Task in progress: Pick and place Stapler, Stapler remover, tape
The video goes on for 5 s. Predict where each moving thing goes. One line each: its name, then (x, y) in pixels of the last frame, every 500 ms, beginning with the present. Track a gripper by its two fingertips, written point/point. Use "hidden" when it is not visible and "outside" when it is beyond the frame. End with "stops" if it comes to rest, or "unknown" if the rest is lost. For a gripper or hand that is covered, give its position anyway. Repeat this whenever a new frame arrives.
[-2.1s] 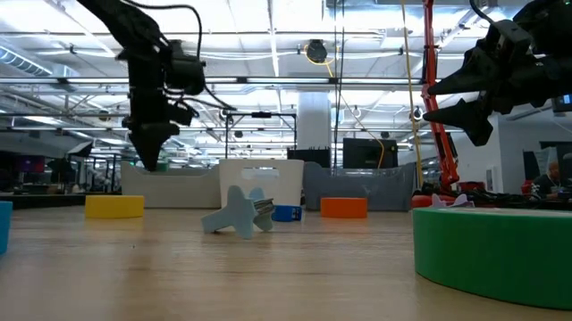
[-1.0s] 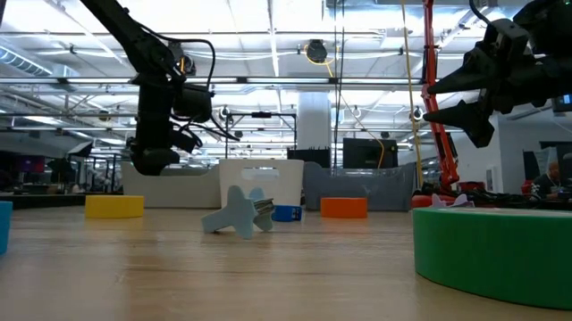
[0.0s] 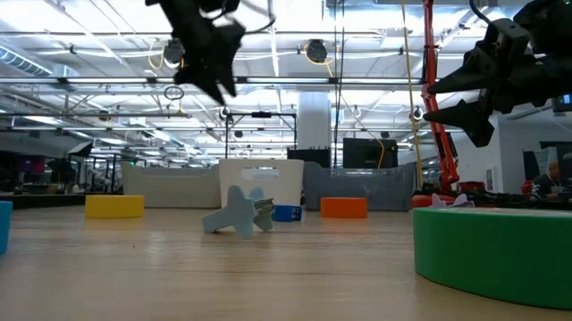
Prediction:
small blue stapler: (286, 213) (286, 213) (286, 213) (286, 213) (286, 213) (286, 213) (285, 212) (298, 184) (313, 148) (279, 138) (232, 135)
robot's left gripper: (225, 103)/(235, 95) (290, 49)/(294, 38) (310, 131)/(310, 132) (296, 160)/(284, 163) (296, 175)/(281, 178) (293, 197)/(276, 201) (289, 213)/(272, 218) (286, 213)/(279, 215) (320, 158)/(319, 158) (256, 110)/(256, 112) (213, 114)/(214, 115)

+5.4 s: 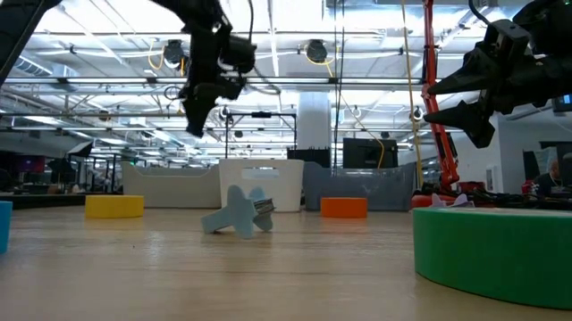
robot's left gripper: (191, 134)/(193, 134) (167, 178)/(168, 179) (171, 185)/(172, 185) (171, 185)/(172, 185) (176, 160)/(178, 160) (191, 112)/(197, 107) (211, 46)/(217, 31) (212, 24)/(215, 5) (174, 45)/(170, 23) (148, 50)/(138, 27) (147, 53)/(136, 31)
robot's right gripper: (428, 94)/(425, 119) (428, 94)/(425, 119) (428, 94)/(425, 119) (428, 94)/(425, 119) (428, 94)/(425, 119) (428, 93)/(425, 117) (427, 92)/(425, 118) (459, 14)/(438, 47) outside outside/(542, 1) outside

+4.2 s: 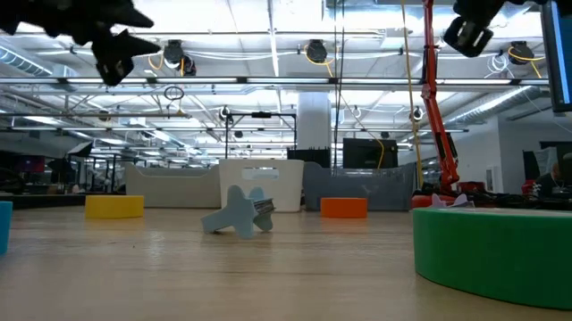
robot's left gripper: (159, 49)/(152, 27) (148, 50)/(138, 28) (147, 53)/(136, 31) (147, 54)/(136, 33) (147, 54)/(136, 33) (148, 54)/(137, 34) (147, 56)/(136, 37) (147, 56)/(136, 37) (147, 56)/(136, 37) (147, 56)/(136, 37) (162, 35)/(154, 15)
robot's right gripper: outside outside outside outside outside outside outside outside outside outside (563, 208)/outside

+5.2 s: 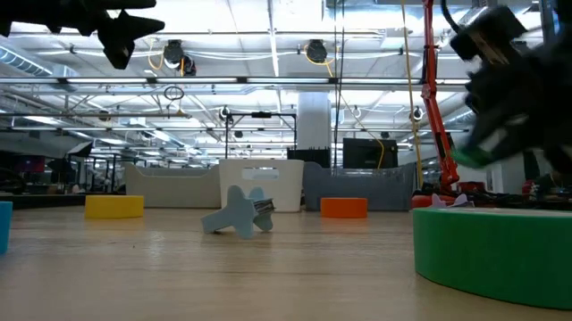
small green stapler: (471, 158) (428, 121) (385, 84) (341, 47) (341, 38) stops
robot's left gripper: (164, 24)/(156, 3) (196, 33)/(192, 11) (259, 20)/outside (319, 35)/(320, 12) (330, 46)/(333, 22) (328, 54)/(332, 24) (332, 47)/(336, 16) (336, 50)/(340, 19) (362, 44)/(364, 9) (351, 47)/(353, 13) (350, 48)/(352, 14)
robot's right gripper: (471, 158)/(480, 168) (353, 86)/(355, 95) (337, 60)/(338, 68) (338, 47)/(338, 56) (337, 39)/(336, 48) (337, 40)/(336, 49) (337, 39)/(336, 48) (336, 33)/(336, 42) stops

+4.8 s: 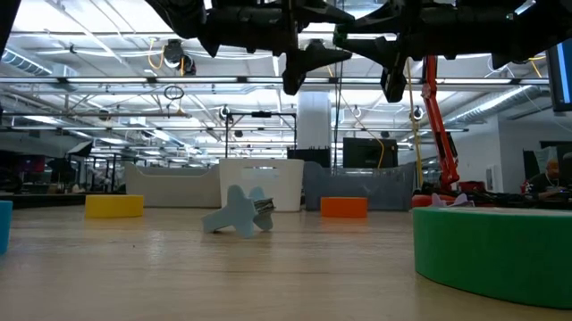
small green stapler: (340, 35) (341, 35) (342, 35) (335, 45) (280, 88) (209, 144) (199, 172) hidden hidden hidden hidden
robot's left gripper: (349, 53)/(351, 19) (350, 45)/(351, 11) (351, 37)/(351, 19) (347, 44)/(347, 33) (291, 94)/(293, 87) (217, 147)/(219, 146) (208, 181)/(210, 180) (209, 192)/(211, 192) (210, 190)/(212, 189) (205, 188)/(211, 186) (202, 137)/(211, 130)
robot's right gripper: (336, 34)/(336, 44) (336, 34)/(336, 44) (336, 35)/(336, 44) (337, 35)/(336, 50) (357, 77)/(357, 102) (357, 76)/(357, 101) (357, 76)/(357, 101) (357, 76)/(357, 101) (357, 76)/(357, 101) (357, 76)/(357, 101) (361, 74)/(360, 99)

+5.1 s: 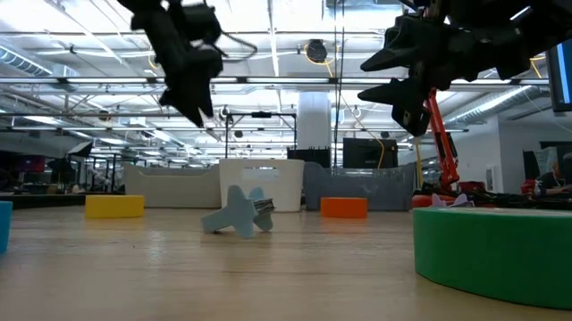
lilac staple remover: (451, 206) (451, 206) (451, 206) (451, 206) (451, 206) (451, 206) (451, 206) (448, 205) (429, 182) (373, 93) (329, 22)
robot's left gripper: (202, 125)/(210, 116) (211, 72)/(215, 56) (196, 84)/(199, 62) (190, 80)/(192, 56) (191, 78)/(192, 53) (193, 76)/(194, 50) (193, 76)/(194, 50) (193, 76)/(194, 51) (192, 76)/(194, 50) (219, 48)/(220, 17) (262, 19)/outside
robot's right gripper: (362, 72)/(360, 98) (394, 95)/(392, 116) (455, 137)/(459, 147) (461, 161)/(470, 168) (460, 186)/(470, 194) (453, 196)/(463, 203) (455, 203)/(461, 207) (457, 205)/(457, 205) (440, 185)/(440, 185) (363, 87)/(363, 87) (335, 28)/(335, 28)

